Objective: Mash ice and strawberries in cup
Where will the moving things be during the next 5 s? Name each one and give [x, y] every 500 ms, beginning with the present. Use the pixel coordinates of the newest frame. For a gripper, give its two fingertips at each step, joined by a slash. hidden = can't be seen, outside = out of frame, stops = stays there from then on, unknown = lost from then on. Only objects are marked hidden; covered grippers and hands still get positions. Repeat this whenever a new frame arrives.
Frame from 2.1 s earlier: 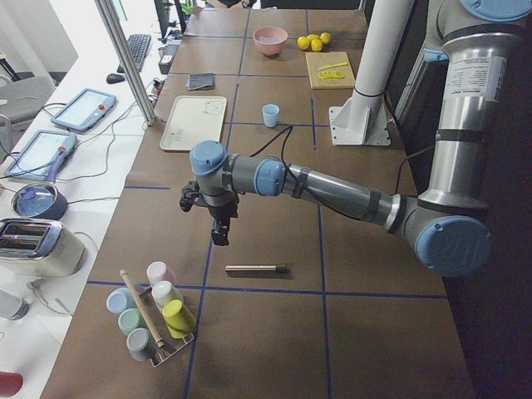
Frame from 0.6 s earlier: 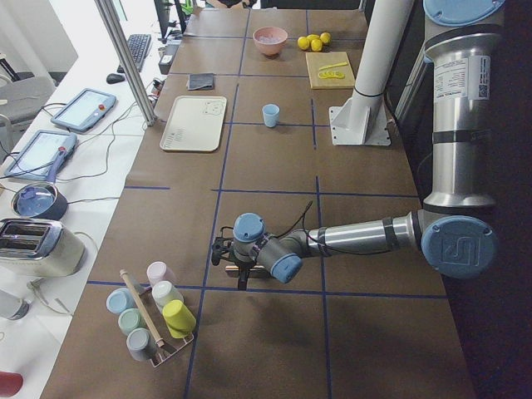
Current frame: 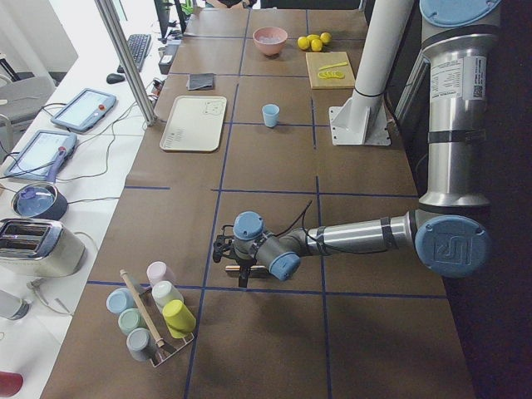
steel muddler with black tip: [257, 268] [251, 254] [244, 239] [239, 217] [237, 166] [242, 129] [253, 103] [263, 77] [268, 85] [271, 90] [273, 92]
robot's left gripper: [244, 283]/[248, 260] [244, 276]/[246, 264] [241, 263]/[243, 255] [223, 213]/[227, 207] [220, 149]/[226, 145] [237, 109]/[244, 107] [253, 79]/[260, 78] [259, 68]/[265, 66] [265, 74]/[272, 73] [265, 80]/[271, 79] [269, 82]/[275, 81]

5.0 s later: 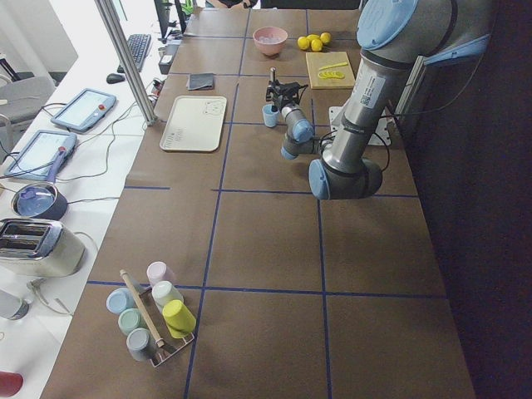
steel muddler with black tip: [274, 92] [275, 95] [275, 92] [272, 77] [269, 63] [265, 65] [260, 72] [253, 87] [237, 121] [234, 158] [240, 196]
robot's left gripper: [270, 82]/[276, 81] [273, 86]/[279, 84] [273, 86]/[279, 84] [267, 76]/[273, 75] [264, 55]/[270, 54] [263, 48]/[269, 47] [259, 58]/[264, 58] [243, 79]/[248, 79] [225, 115]/[230, 115] [212, 159]/[218, 156] [217, 210]/[220, 204]

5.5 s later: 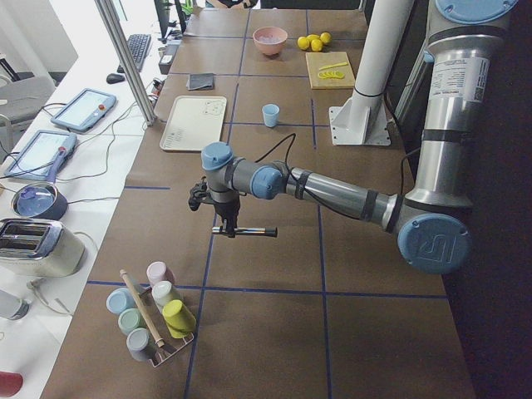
steel muddler with black tip: [244, 231] [242, 257] [243, 263] [245, 267] stops
robot's left gripper: [232, 238]/[234, 231] [231, 263]/[232, 256] [231, 277]/[232, 269] [234, 276]/[236, 265] [231, 278]/[236, 254] [225, 278]/[233, 254] [221, 288]/[229, 261] [225, 288]/[231, 258] [224, 292]/[230, 262] stops

